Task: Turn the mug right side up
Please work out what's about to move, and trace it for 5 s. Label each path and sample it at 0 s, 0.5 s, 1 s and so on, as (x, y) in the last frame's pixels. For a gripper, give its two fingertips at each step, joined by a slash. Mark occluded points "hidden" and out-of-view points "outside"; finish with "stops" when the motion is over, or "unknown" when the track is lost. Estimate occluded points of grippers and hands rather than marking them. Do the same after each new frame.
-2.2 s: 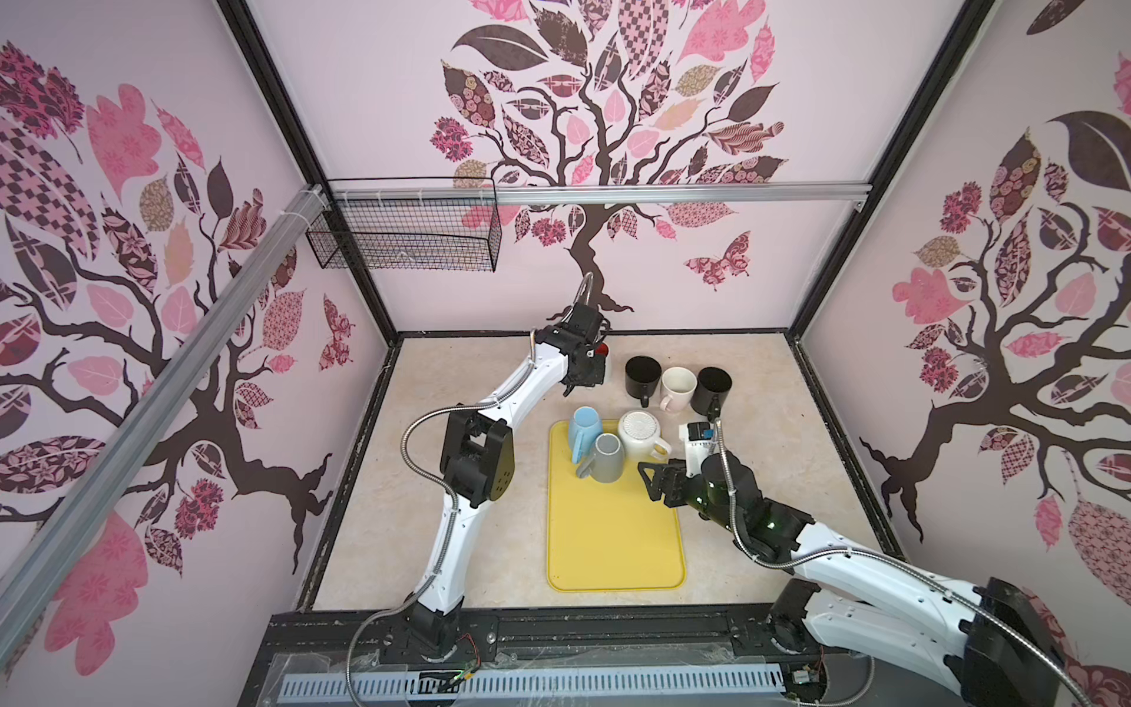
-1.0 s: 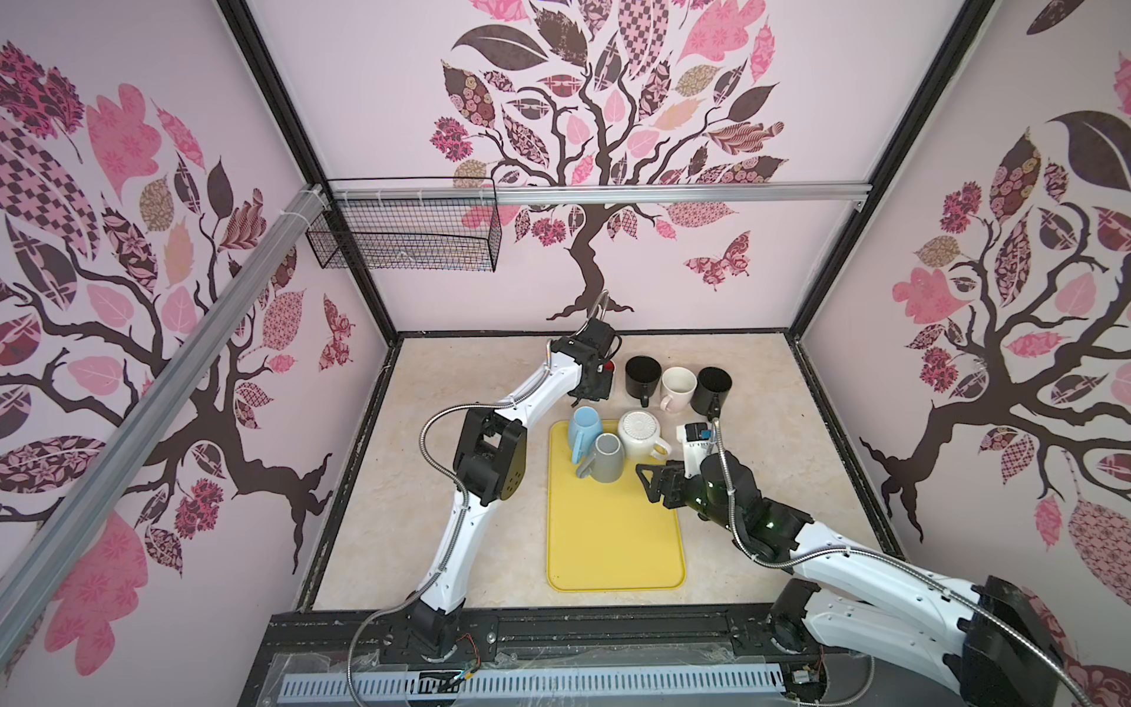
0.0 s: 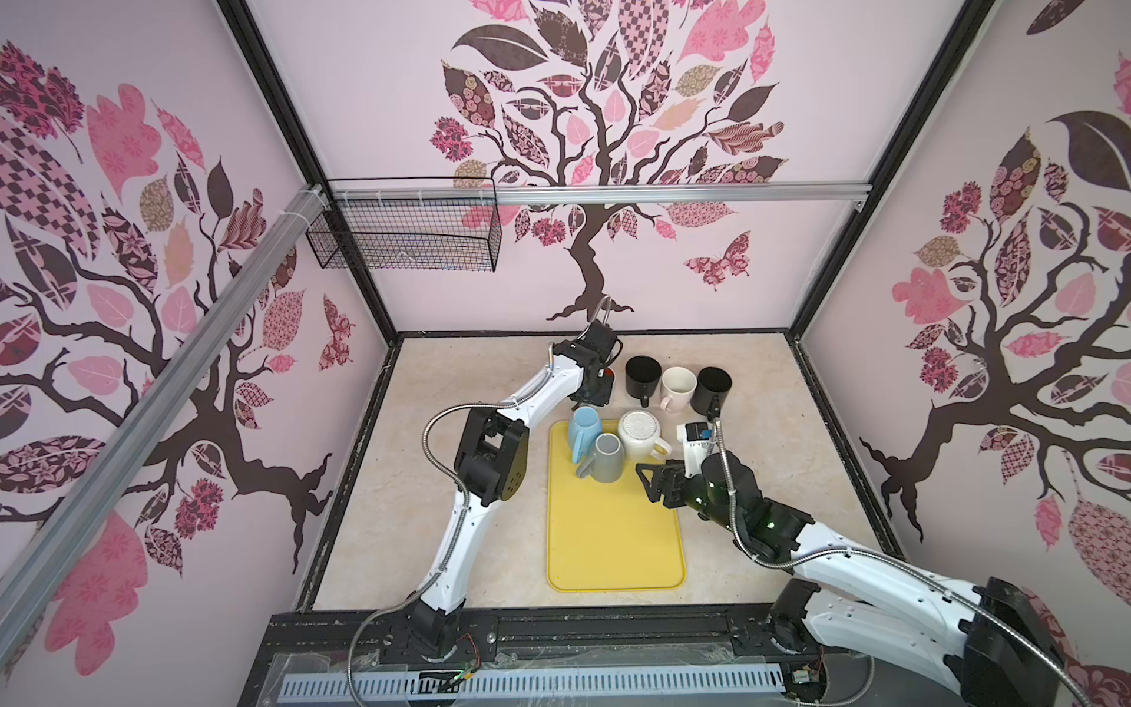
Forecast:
gray mug: (604, 458) (604, 458) (604, 458) (604, 458) (604, 458) (604, 458) (609, 461) (616, 465) (624, 470) stops
left gripper: (585, 399)/(603, 403) (585, 389)/(605, 394) (578, 400)/(587, 416) (564, 419)/(562, 445) (554, 426)/(551, 452) (545, 438)/(541, 464) (542, 444)/(538, 471) (544, 445)/(540, 471) stops
right gripper: (649, 495)/(636, 467) (646, 495)/(635, 467) (635, 488)/(624, 460) (630, 472)/(619, 446) (623, 442)/(610, 419) (596, 460)/(600, 439) (593, 478)/(606, 459) (608, 489)/(620, 471) (624, 500)/(634, 483) (619, 499)/(634, 493) (619, 498)/(634, 496)

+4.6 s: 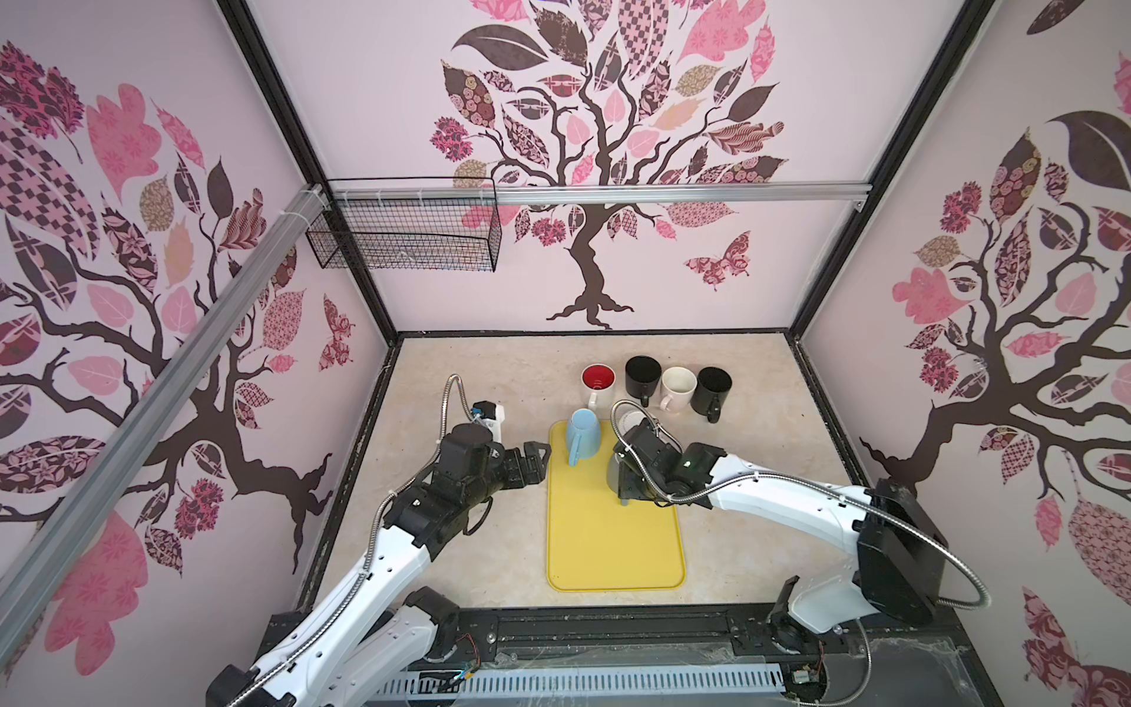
gray mug: (624, 472) (624, 472) (624, 472) (624, 472) (623, 470) (620, 454) (613, 428) (598, 426) (589, 428) (579, 427) (571, 425)
right gripper: (619, 498)/(634, 495) (619, 498)/(634, 497) (619, 498)/(631, 497) (619, 497)/(627, 496) (619, 497)/(626, 495) (617, 484)/(621, 480) (611, 459)/(611, 452) (594, 458)/(596, 451) (584, 458)/(585, 451) (575, 456)/(576, 450) (567, 453)/(567, 448)

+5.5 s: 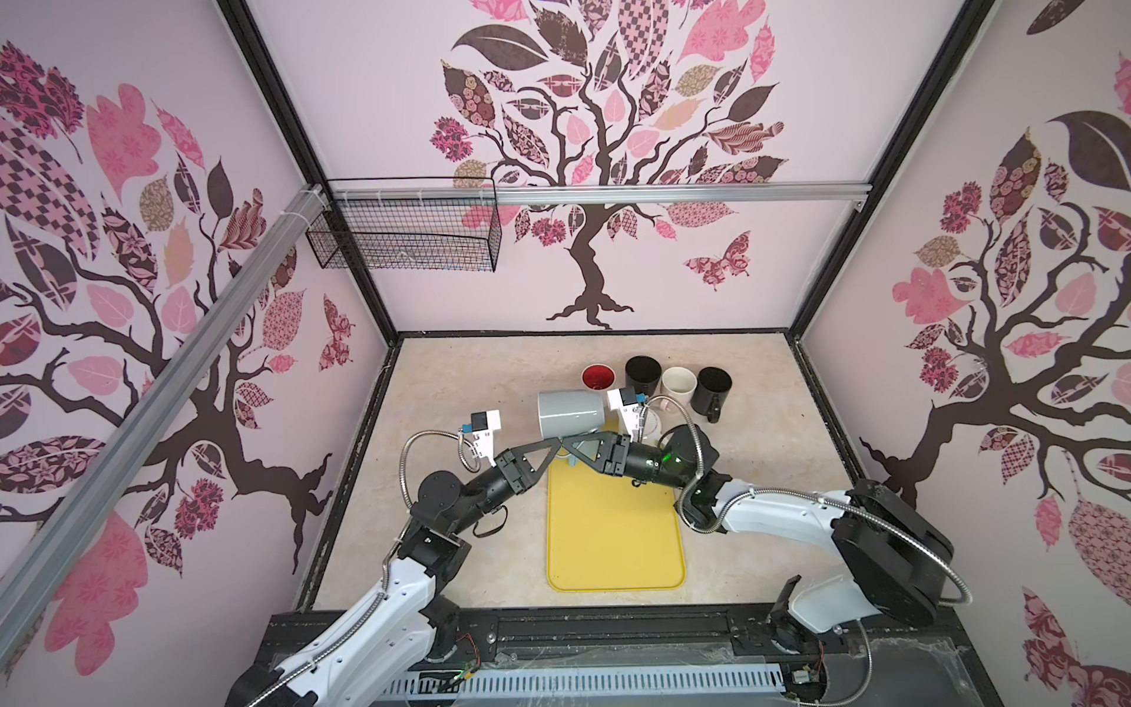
gray mug: (571, 415) (571, 420) (570, 424) (563, 423) (560, 424) (558, 422) (546, 408) (546, 389) (548, 372) (558, 368) (559, 370)
left gripper: (558, 442)/(558, 449) (557, 444)/(557, 451) (556, 449)/(556, 454) (555, 447)/(555, 453) (557, 449)/(557, 454) (555, 447)/(555, 452) (544, 430)/(546, 435) (542, 410)/(547, 413) (542, 391)/(549, 393) (553, 384)/(560, 386) (555, 386)/(562, 388)
right gripper: (564, 444)/(564, 438) (560, 449)/(560, 444) (563, 452)/(563, 445) (569, 451)/(569, 442) (565, 451)/(565, 442) (565, 452)/(565, 443) (577, 458)/(575, 446) (615, 456)/(609, 435) (648, 455)/(639, 427) stops

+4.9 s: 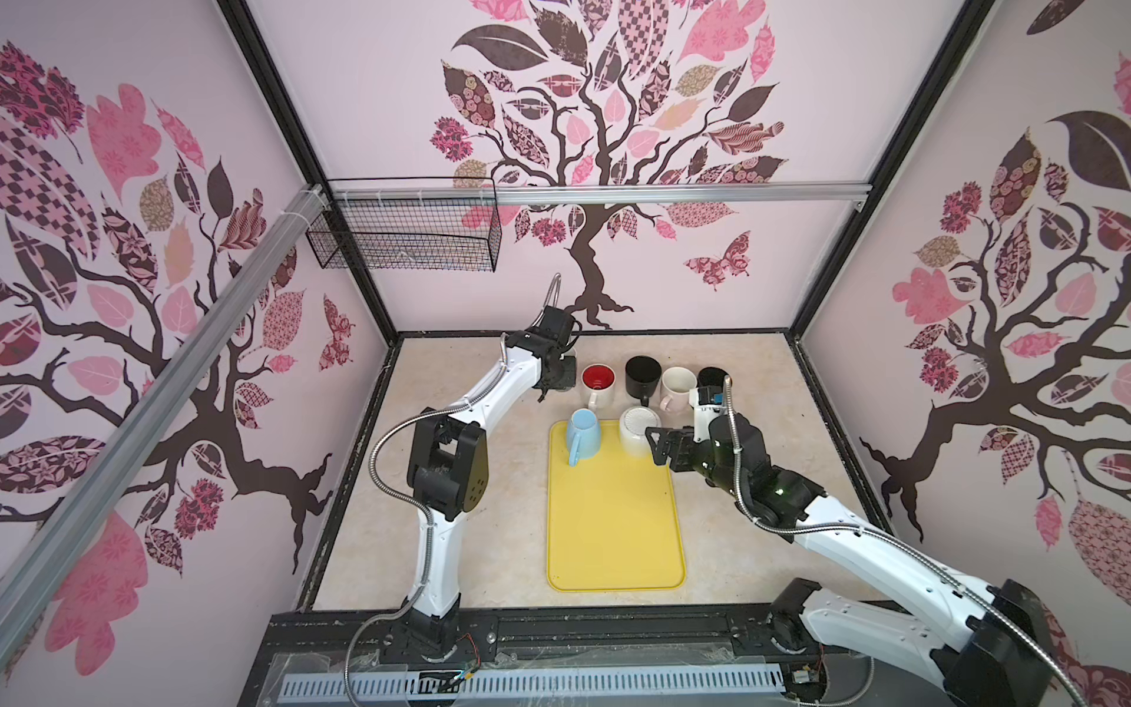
left gripper: (555, 385)/(562, 387) (555, 391)/(562, 392) (555, 398)/(562, 399) (555, 399)/(562, 401) (553, 399)/(565, 401) (550, 396)/(570, 398) (553, 393)/(570, 399) (562, 415)/(561, 440) (534, 442)/(528, 467) stops
right gripper: (654, 458)/(645, 430) (654, 460)/(645, 430) (652, 460)/(643, 430) (652, 460)/(642, 430) (650, 460)/(641, 430) (647, 462)/(638, 432) (645, 464)/(634, 436) (638, 464)/(628, 436) (610, 440)/(604, 414) (585, 440)/(592, 419) (564, 451)/(583, 445)

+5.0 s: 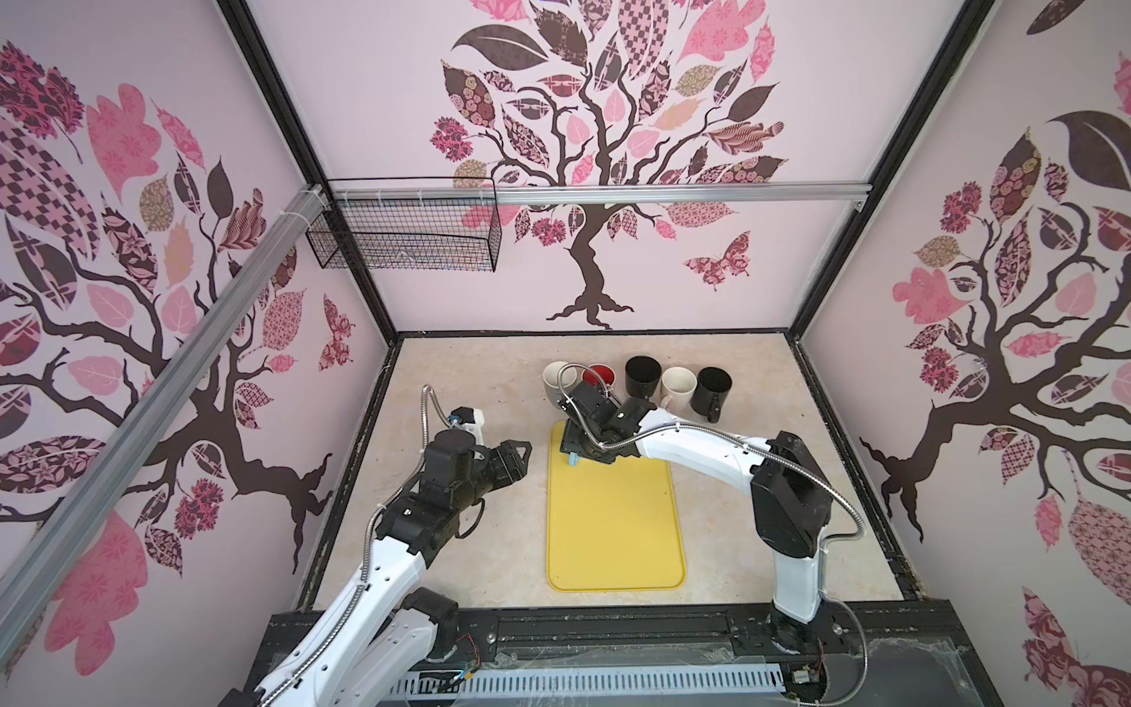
light blue mug: (583, 433) (583, 433) (586, 434) (589, 435) (592, 433) (592, 433) (592, 436) (594, 441) (585, 421) (582, 411) (578, 410)
left gripper: (530, 444)/(525, 470) (530, 445)/(525, 472) (530, 445)/(525, 472) (531, 445)/(526, 472) (533, 444)/(528, 471) (534, 445)/(528, 472) (536, 446)/(529, 472) (540, 453)/(533, 475) (547, 453)/(542, 469) (553, 445)/(549, 457) (557, 440)/(553, 449)
right gripper: (564, 451)/(583, 445) (564, 451)/(583, 448) (572, 457)/(589, 454) (579, 454)/(596, 452) (584, 450)/(599, 449) (589, 453)/(598, 452) (591, 458)/(598, 455) (598, 465)/(599, 459) (588, 444)/(588, 439) (586, 435)/(586, 430) (580, 435)/(580, 430)

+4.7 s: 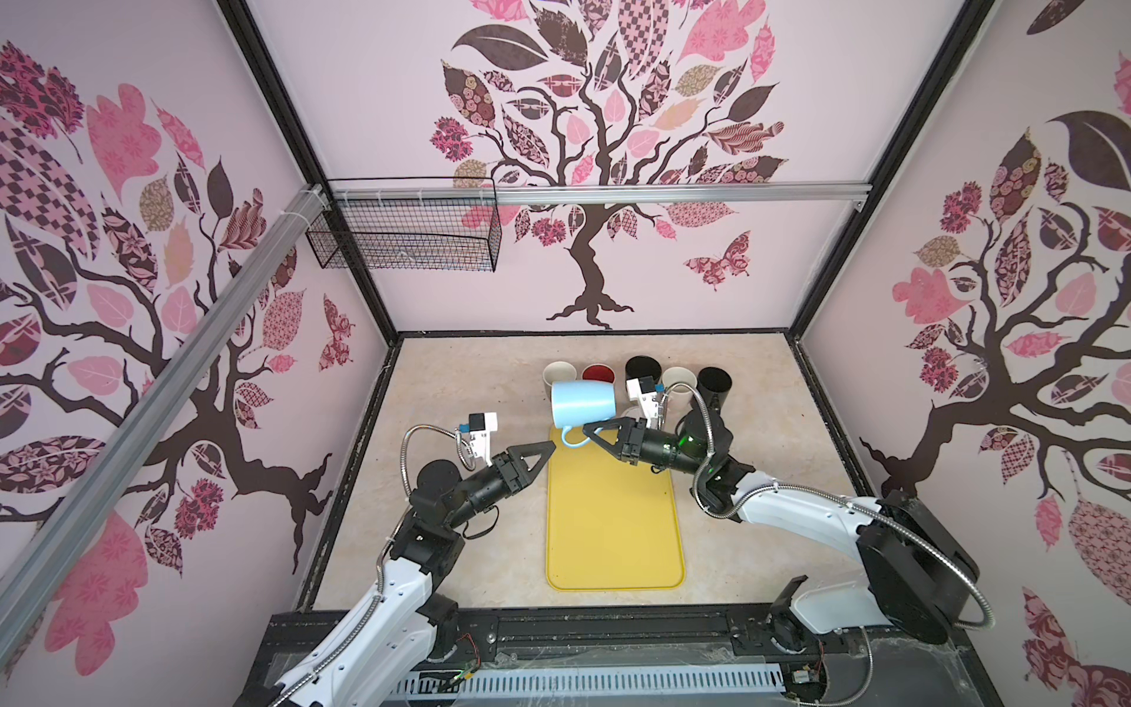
light blue mug: (581, 407) (574, 411) (565, 413) (560, 412) (558, 412) (541, 405) (517, 399) (510, 398) (514, 392) (523, 386) hidden
left gripper: (555, 442)/(551, 452) (557, 438)/(554, 447) (555, 433)/(553, 443) (553, 432)/(551, 442) (553, 435)/(551, 442) (537, 426)/(537, 433) (516, 422)/(518, 428) (506, 419)/(513, 422) (510, 413)/(517, 415) (519, 405)/(526, 407) (524, 403)/(531, 405)
right gripper: (585, 431)/(585, 426) (576, 437)/(576, 432) (567, 439)/(567, 434) (560, 439)/(560, 433) (558, 440)/(558, 433) (553, 463)/(553, 452) (590, 467)/(583, 450) (620, 468)/(606, 442) (627, 471)/(612, 445) stops

